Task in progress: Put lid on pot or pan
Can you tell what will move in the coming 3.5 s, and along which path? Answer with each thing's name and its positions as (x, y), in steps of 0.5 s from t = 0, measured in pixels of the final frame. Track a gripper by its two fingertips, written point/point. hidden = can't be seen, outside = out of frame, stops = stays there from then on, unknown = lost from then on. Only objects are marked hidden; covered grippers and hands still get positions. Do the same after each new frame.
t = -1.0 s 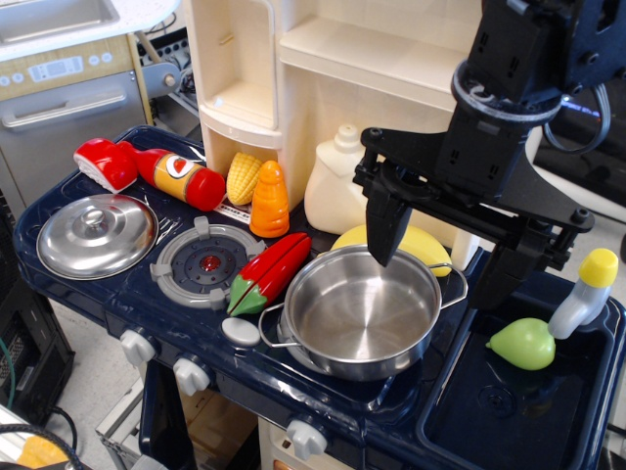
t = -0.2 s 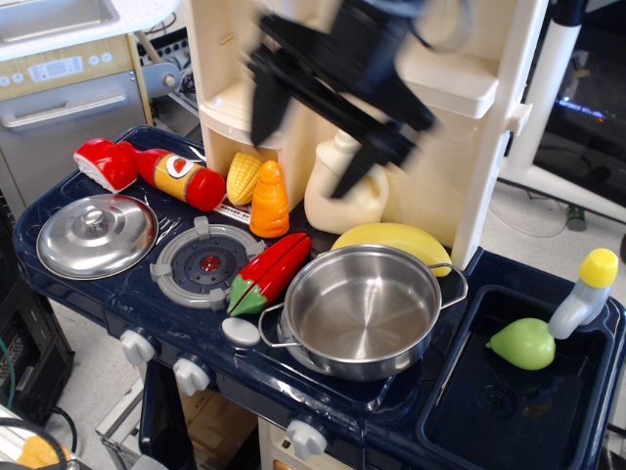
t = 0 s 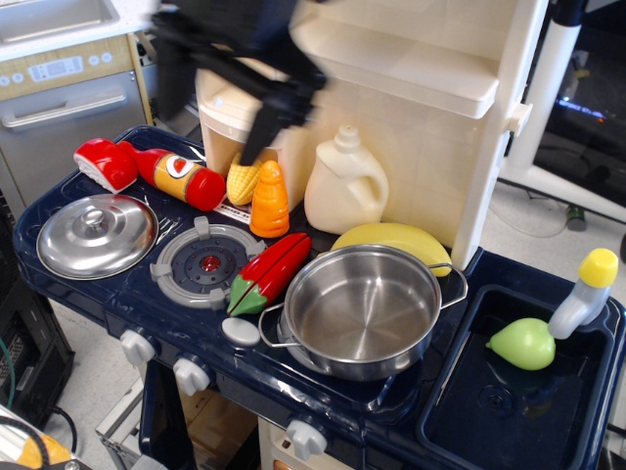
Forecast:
round steel lid: (97, 236) (97, 236) (97, 236) (97, 236) (97, 236) (119, 224) (155, 207) (284, 264)
black robot gripper: (169, 119)/(245, 164) (92, 179)/(156, 217) (76, 212)/(127, 244) (77, 232)/(112, 258) (86, 232)/(102, 247) (110, 217)/(122, 225) (146, 196)/(161, 201) (270, 255)/(293, 260)

